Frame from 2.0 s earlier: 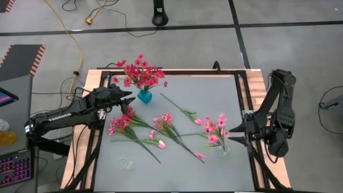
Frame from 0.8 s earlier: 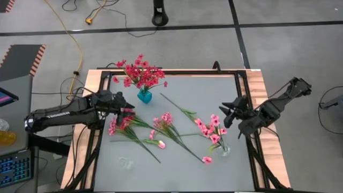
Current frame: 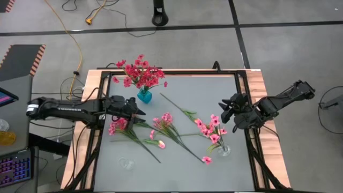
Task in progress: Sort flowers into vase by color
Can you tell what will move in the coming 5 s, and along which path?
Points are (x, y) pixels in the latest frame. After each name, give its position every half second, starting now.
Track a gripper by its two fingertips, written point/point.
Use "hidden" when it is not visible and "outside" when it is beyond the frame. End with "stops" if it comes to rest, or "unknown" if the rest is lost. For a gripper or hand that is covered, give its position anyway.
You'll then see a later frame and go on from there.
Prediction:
pink flower bunch: (171, 132) (171, 132) (171, 132) (171, 132) (171, 132) (172, 132) (174, 129) (179, 119) (184, 114) (188, 113) (189, 113)
robot's left gripper: (146, 115)/(146, 121) (155, 116)/(154, 123) (166, 121)/(164, 128) (172, 129)/(169, 134) (170, 131)/(167, 137) (170, 130)/(169, 133) (170, 131)/(170, 131) (175, 118)/(175, 118) (183, 113)/(183, 114) (186, 113)/(186, 113) (186, 113)/(186, 113)
robot's right gripper: (218, 103)/(222, 100) (219, 102)/(222, 100) (218, 103)/(222, 100) (218, 104)/(221, 101) (218, 104)/(221, 101) (218, 104)/(221, 101) (218, 105)/(221, 102) (215, 110)/(218, 108) (207, 109)/(209, 107) (197, 114)/(198, 112) (192, 119)/(193, 117)

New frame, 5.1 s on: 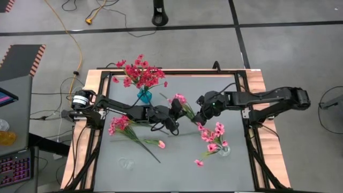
pink flower bunch: (189, 113) (189, 113) (190, 109) (198, 101) (210, 96) (218, 105) (228, 121) (228, 132) (229, 135) (226, 140) (223, 143)
robot's right gripper: (191, 121)/(193, 119) (191, 122)/(192, 120) (191, 120)/(191, 119) (198, 109)/(198, 109) (212, 106)/(212, 105) (217, 116)/(217, 115) (224, 128)/(224, 127) (223, 136)/(223, 135) (223, 139)/(223, 138) (223, 141)/(224, 135) (224, 144)/(225, 135)

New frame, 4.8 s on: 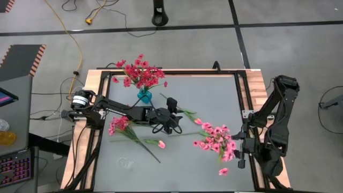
pink flower bunch: (223, 144) (222, 141) (226, 136) (221, 143) stops
pink flower bunch: (215, 145) (214, 143) (215, 144) (213, 138) stops
robot's left gripper: (183, 112)/(182, 116) (183, 112)/(182, 116) (183, 112)/(182, 116) (184, 115)/(183, 120) (187, 109)/(187, 114) (190, 106)/(189, 111) (194, 109)/(193, 113) (193, 114)/(192, 118) (193, 116)/(192, 117) (192, 115)/(192, 115) (191, 110)/(191, 110)
robot's right gripper: (222, 146)/(223, 137) (228, 145)/(227, 137) (233, 138)/(232, 132) (229, 121)/(230, 116) (226, 109)/(228, 105) stops

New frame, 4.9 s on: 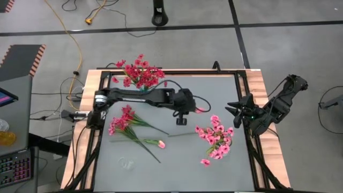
pink tulip: (183, 105) (172, 114) (151, 131) (139, 143) (132, 150) (131, 153) (132, 154) (132, 154) (130, 154) stops
robot's left gripper: (191, 111)/(191, 111) (180, 113)/(180, 113) (160, 126)/(160, 126) (147, 138)/(147, 138) (140, 143)/(140, 143) (139, 147)/(139, 147) (138, 150)/(138, 150) (138, 151)/(139, 152) (135, 148)/(137, 156) (129, 147)/(130, 156) (122, 137)/(122, 145)

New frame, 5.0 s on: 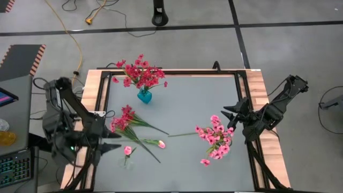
robot's left gripper: (122, 137)/(122, 145) (125, 106)/(127, 110) (124, 106)/(129, 105) (129, 113)/(135, 112) (132, 122)/(138, 120) (133, 125)/(138, 122) (133, 124)/(138, 120) (132, 120)/(137, 116) (134, 116)/(135, 116) (135, 116)/(135, 116) (136, 109)/(136, 109)
robot's right gripper: (221, 111)/(223, 107) (221, 111)/(223, 107) (221, 105)/(224, 102) (218, 105)/(221, 101) (215, 108)/(218, 104) stops

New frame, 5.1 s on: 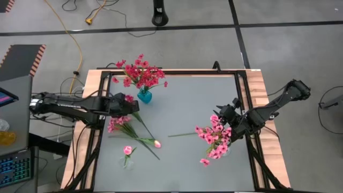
red flower bunch: (135, 114) (134, 110) (135, 117) (136, 125) (137, 127) (137, 127) (140, 125) (142, 123) (142, 121) (143, 119) (146, 110)
robot's left gripper: (136, 108)/(136, 108) (134, 103)/(134, 103) (135, 110)/(135, 110) (135, 120)/(136, 120) (132, 128)/(138, 127) (135, 131)/(141, 131) (137, 128)/(143, 128) (140, 125)/(143, 125) (142, 124)/(142, 124) (143, 123)/(143, 123) (148, 109)/(148, 109)

